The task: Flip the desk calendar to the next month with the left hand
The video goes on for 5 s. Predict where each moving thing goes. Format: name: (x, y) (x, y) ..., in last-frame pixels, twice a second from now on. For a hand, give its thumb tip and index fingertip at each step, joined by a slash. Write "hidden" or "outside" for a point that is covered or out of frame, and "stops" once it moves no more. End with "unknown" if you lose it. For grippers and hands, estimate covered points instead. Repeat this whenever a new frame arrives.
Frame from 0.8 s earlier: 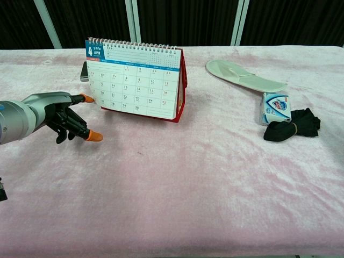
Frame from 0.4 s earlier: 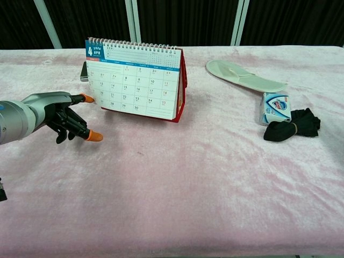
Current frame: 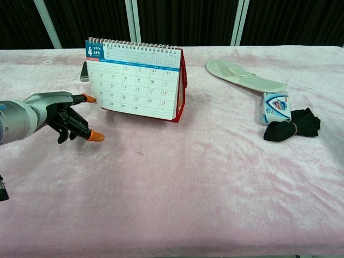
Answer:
April calendar page: (133, 80) (133, 80) (132, 70) (128, 49) (128, 19) (137, 19) (143, 21) (143, 44) (142, 58) stops
left robot hand: (104, 138)/(95, 101) (104, 137)/(95, 100) (112, 134)/(106, 93) (122, 126)/(120, 77) (125, 98)/(136, 32) (128, 78)/(147, 6) (127, 74)/(148, 13) (125, 76)/(144, 24) (126, 71)/(143, 18) (118, 61)/(131, 3) (71, 65)/(81, 0)

